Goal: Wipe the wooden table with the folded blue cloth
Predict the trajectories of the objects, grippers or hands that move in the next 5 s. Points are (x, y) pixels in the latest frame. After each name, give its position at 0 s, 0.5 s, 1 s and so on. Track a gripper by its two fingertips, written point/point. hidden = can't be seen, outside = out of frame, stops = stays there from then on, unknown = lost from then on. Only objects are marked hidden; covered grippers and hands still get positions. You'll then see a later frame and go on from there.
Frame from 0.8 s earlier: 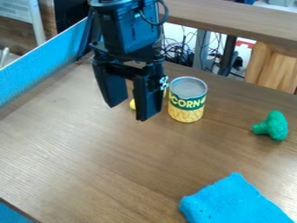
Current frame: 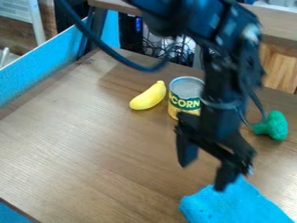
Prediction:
folded blue cloth: (239, 217) (233, 215) (201, 203) (168, 191) (136, 180) (91, 152) (73, 143) (113, 160) (175, 185) (215, 204) (157, 192)
black robot gripper: (185, 166)/(218, 190) (218, 182)/(251, 210) (188, 177)/(220, 201) (158, 172)/(188, 192) (128, 167)/(156, 183) (83, 143)/(110, 153) (65, 135)/(92, 142) (104, 150)/(132, 161) (166, 173)/(196, 193) (205, 192)/(237, 217) (147, 180)/(178, 198)

